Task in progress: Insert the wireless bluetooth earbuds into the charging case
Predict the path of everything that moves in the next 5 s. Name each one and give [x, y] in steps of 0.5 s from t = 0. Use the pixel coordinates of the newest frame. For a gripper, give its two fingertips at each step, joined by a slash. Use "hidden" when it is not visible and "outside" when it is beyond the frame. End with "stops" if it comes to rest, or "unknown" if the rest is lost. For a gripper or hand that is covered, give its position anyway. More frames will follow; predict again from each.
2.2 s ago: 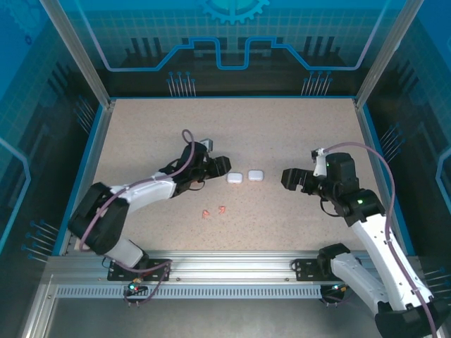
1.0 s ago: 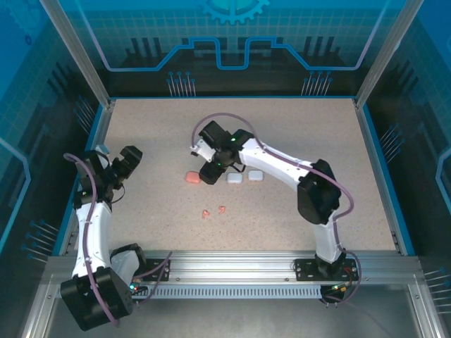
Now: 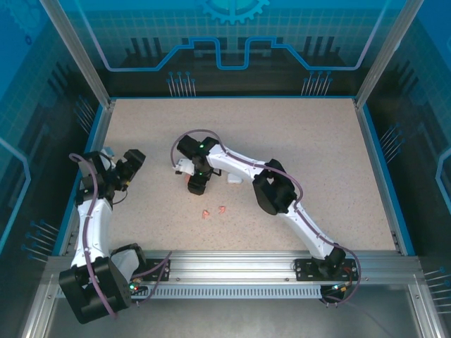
pink charging case: [194, 177] [194, 177] [197, 174] [200, 171] [206, 169] [214, 168] [223, 166] [225, 166] [224, 166] [218, 153] [215, 152]
robot's left gripper: [132, 173]/[143, 156] [133, 174]/[143, 157] [133, 173]/[144, 157] [137, 173]/[146, 157] [161, 161]/[166, 149] [202, 161]/[204, 154] [218, 167]/[220, 163] [221, 169]/[223, 167] [221, 169]/[223, 167] [218, 160]/[219, 161] [216, 155]/[218, 158]
robot's right gripper: [197, 191]/[202, 177] [195, 191]/[200, 175] [191, 189]/[198, 175] [194, 187]/[199, 177] [211, 170]/[217, 159] [221, 170]/[227, 157] [221, 170]/[227, 157] [221, 171]/[226, 158] [221, 172]/[226, 157] [230, 164]/[244, 140] [224, 157]/[240, 139]

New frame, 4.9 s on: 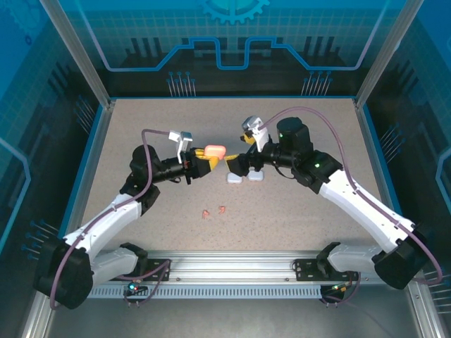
pink charging case: [215, 152] [215, 151] [214, 151] [214, 151] [214, 152] [214, 153] [214, 153] [212, 154] [210, 154] [198, 159] [192, 166]
robot's left gripper: [217, 156]/[218, 159] [216, 154]/[217, 157] [216, 154]/[217, 157] [215, 154]/[217, 157] [216, 156]/[217, 159] [216, 157]/[217, 160] [216, 157]/[217, 160] [217, 159]/[218, 162] [214, 158]/[216, 162] [201, 164]/[203, 168] [192, 171]/[195, 176]
robot's right gripper: [226, 158]/[241, 139] [220, 153]/[235, 135] [219, 149]/[234, 132] [219, 148]/[234, 131] [216, 149]/[231, 131] [216, 155]/[231, 136] [217, 154]/[232, 136] [220, 146]/[235, 130] [228, 146]/[245, 131] [233, 187]/[255, 184] [211, 206]/[232, 205]

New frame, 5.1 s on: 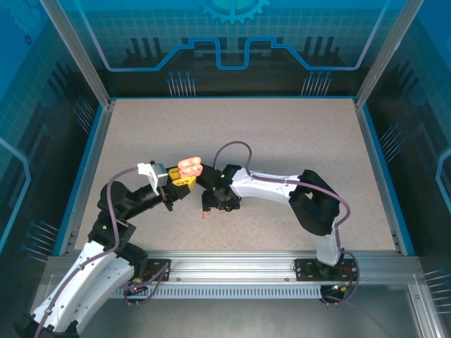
pink charging case: [190, 168] [190, 168] [190, 168] [191, 168] [192, 167] [196, 165] [211, 166] [223, 165] [225, 165] [225, 165] [217, 164]
pink earbud: [222, 209] [222, 209] [222, 209] [222, 209] [223, 210] hidden hidden hidden hidden [228, 163] [229, 148]
robot's left gripper: [193, 172]/[195, 176] [193, 172]/[195, 177] [193, 172]/[195, 177] [193, 172]/[195, 177] [193, 172]/[196, 176] [197, 171]/[199, 175] [210, 171]/[213, 174] [225, 170]/[227, 174] [226, 170]/[228, 174] [226, 170]/[228, 174] [217, 166]/[220, 170]
robot's right gripper: [210, 207]/[229, 206] [214, 206]/[227, 205] [217, 208]/[228, 207] [220, 209]/[228, 209] [222, 209]/[228, 208] [228, 197]/[234, 196] [244, 174]/[250, 172] [249, 160]/[255, 154] [238, 159]/[242, 152] [235, 163]/[239, 156] [247, 160]/[269, 145]

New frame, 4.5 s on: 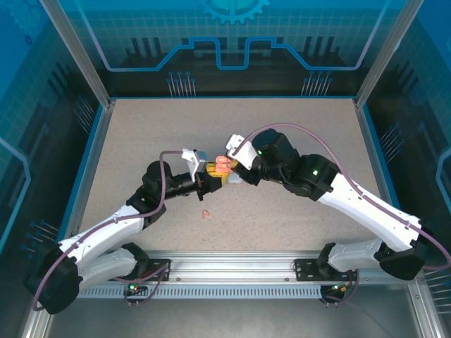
pink charging case: [225, 165] [217, 164] [210, 163] [206, 163] stops
pink earbud: [228, 163] [229, 148] [231, 132] hidden hidden hidden hidden hidden hidden hidden [231, 158]
robot's left gripper: [226, 170]/[228, 174] [217, 166]/[220, 170] [209, 167]/[212, 170] [207, 168]/[210, 172] stops
robot's right gripper: [235, 163]/[239, 156] [247, 160]/[269, 145] [240, 152]/[261, 147] [222, 127]/[234, 128] [224, 122]/[236, 123] [225, 123]/[232, 124] [226, 125]/[231, 126] [224, 137]/[228, 136] [226, 156]/[231, 155] [225, 153]/[232, 152] [224, 153]/[229, 152]

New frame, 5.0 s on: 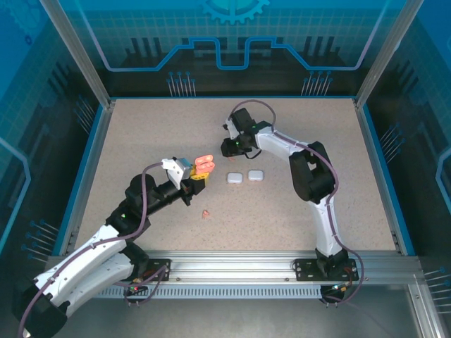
pink charging case: [204, 165] [204, 165] [204, 165] [204, 165] [203, 165] [202, 164] [202, 164] [202, 164] [202, 165] [210, 163] [220, 160]
pink earbud: [231, 158] hidden [229, 162] [229, 163] hidden hidden hidden hidden hidden hidden [252, 138]
robot's left gripper: [204, 170]/[208, 174] [204, 170]/[208, 174] [204, 170]/[208, 174] [204, 170]/[207, 174] [203, 170]/[207, 174] [203, 170]/[206, 174] [202, 170]/[206, 173] [202, 170]/[206, 173] [203, 170]/[206, 174] [204, 169]/[208, 173] [219, 167]/[222, 171]
robot's right gripper: [224, 153]/[229, 152] [225, 156]/[230, 155] [229, 159]/[235, 158] [228, 158]/[236, 156] [223, 162]/[230, 159] [225, 165]/[231, 162] [225, 166]/[232, 163] [226, 168]/[233, 164] [228, 167]/[232, 164] [234, 153]/[239, 151] [247, 141]/[250, 139]

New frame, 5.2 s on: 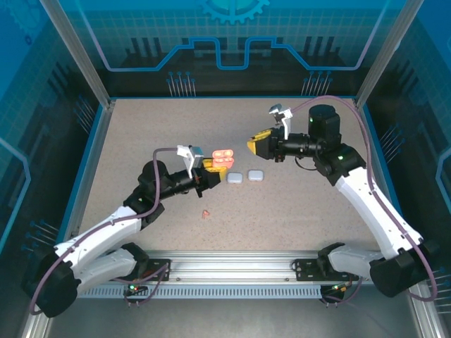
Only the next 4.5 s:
pink charging case: [223, 159] [228, 158] [235, 158] [236, 156] [235, 155] stops
pink earbud: [252, 138] [249, 147] [241, 151] stops
robot's left gripper: [224, 165]/[226, 169] [230, 164]/[232, 168] [236, 163]/[238, 167] [237, 160]/[240, 164] stops
robot's right gripper: [249, 144]/[251, 141] [248, 153]/[249, 149] [247, 150]/[250, 149] [244, 148]/[248, 148] [243, 148]/[247, 147] [243, 147]/[247, 147] [243, 145]/[247, 144] [242, 148]/[247, 147] [239, 150]/[249, 149] [256, 144]/[271, 140]

